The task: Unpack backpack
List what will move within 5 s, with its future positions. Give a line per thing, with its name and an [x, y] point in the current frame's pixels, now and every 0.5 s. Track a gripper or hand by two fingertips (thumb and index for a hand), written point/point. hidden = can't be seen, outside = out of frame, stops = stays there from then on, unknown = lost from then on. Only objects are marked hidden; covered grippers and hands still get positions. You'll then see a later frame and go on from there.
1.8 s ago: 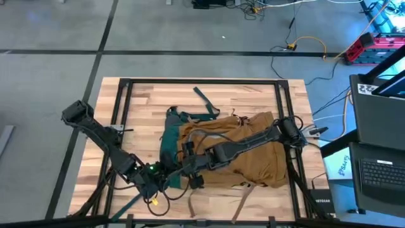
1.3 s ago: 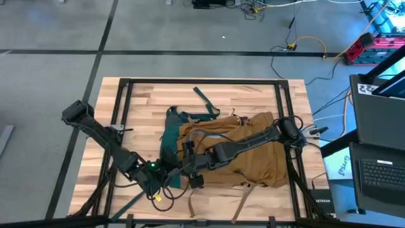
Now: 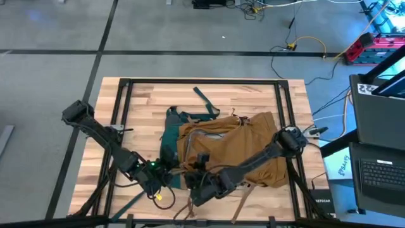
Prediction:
left gripper: [178, 162]/[180, 164] [178, 162]/[180, 164] [177, 155]/[178, 156] [187, 139]/[187, 142] [189, 137]/[190, 139] [190, 133]/[191, 136] [189, 132]/[190, 135] [189, 132]/[190, 135] [192, 131]/[193, 134] [201, 122]/[202, 124] [204, 117]/[205, 120]
right gripper: [180, 170]/[181, 168] [180, 170]/[181, 168] [187, 187]/[188, 185] [187, 186]/[188, 184] [190, 186]/[191, 183] [190, 214]/[192, 203] [187, 209]/[190, 193] [200, 173]/[200, 163] [207, 139]/[206, 131] [211, 116]/[211, 114] [208, 111]/[208, 109]

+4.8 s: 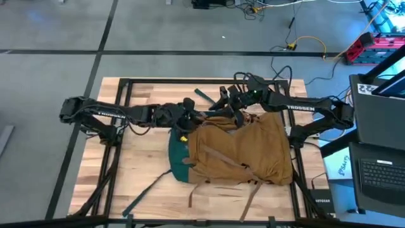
brown and teal backpack: [230, 148] [231, 147] [231, 146] [231, 146] [231, 146] [231, 145] [231, 144] [231, 144] [231, 144] [218, 139] [200, 138]
left gripper: [204, 118]/[205, 120] [205, 116]/[205, 119] [205, 115]/[205, 118] [205, 114]/[205, 117] [205, 112]/[205, 117] [204, 111]/[204, 117] [203, 115]/[202, 121] [206, 115]/[205, 119] [208, 114]/[208, 117] [198, 111]/[198, 113] [181, 110]/[181, 113]
right gripper: [209, 110]/[209, 108] [207, 113]/[206, 111] [204, 116]/[203, 114] [202, 119]/[201, 117] [200, 119]/[200, 118] [200, 120]/[199, 118] [199, 119]/[198, 117] [200, 119]/[200, 117] [201, 118]/[200, 117] [199, 113]/[198, 111] [200, 110]/[199, 108]

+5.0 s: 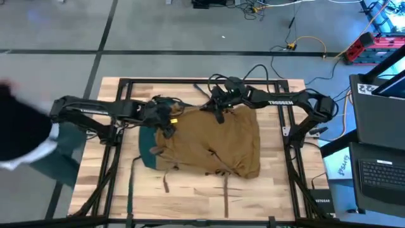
brown and teal backpack: [200, 138] [187, 136] [184, 137] [198, 138] [211, 139] [215, 140] stops
left gripper: [181, 110]/[181, 113] [169, 111]/[169, 114] [165, 112]/[165, 115] [173, 108]/[174, 114] [172, 100]/[173, 109] [154, 98]/[155, 102] [153, 106]/[153, 108] [159, 114]/[159, 116] [158, 115]/[158, 117] [159, 119]/[159, 121] [159, 120]/[159, 122]
right gripper: [200, 110]/[199, 108] [202, 111]/[201, 109] [203, 112]/[202, 108] [206, 107]/[205, 100] [219, 96]/[217, 90] [238, 89]/[237, 86] [243, 91]/[243, 89] [239, 99]/[239, 98] [247, 106]/[247, 104] [246, 112]/[246, 110] [252, 114]/[252, 112]

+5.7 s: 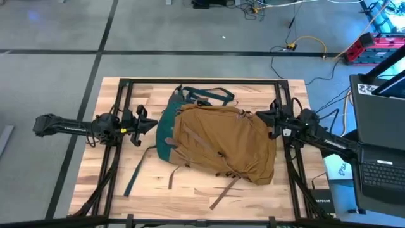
left gripper: [158, 121]/[158, 123] [159, 124]/[159, 126] [159, 131]/[159, 133] [160, 132]/[160, 134] stops
human hand: outside outside outside outside outside outside outside outside outside [346, 222]/[340, 213] [350, 213]/[349, 203]

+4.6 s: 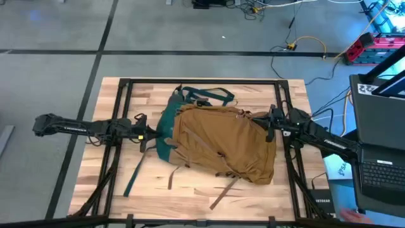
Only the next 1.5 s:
human hand: [346, 222]/[340, 213] [351, 210]/[351, 200] stops

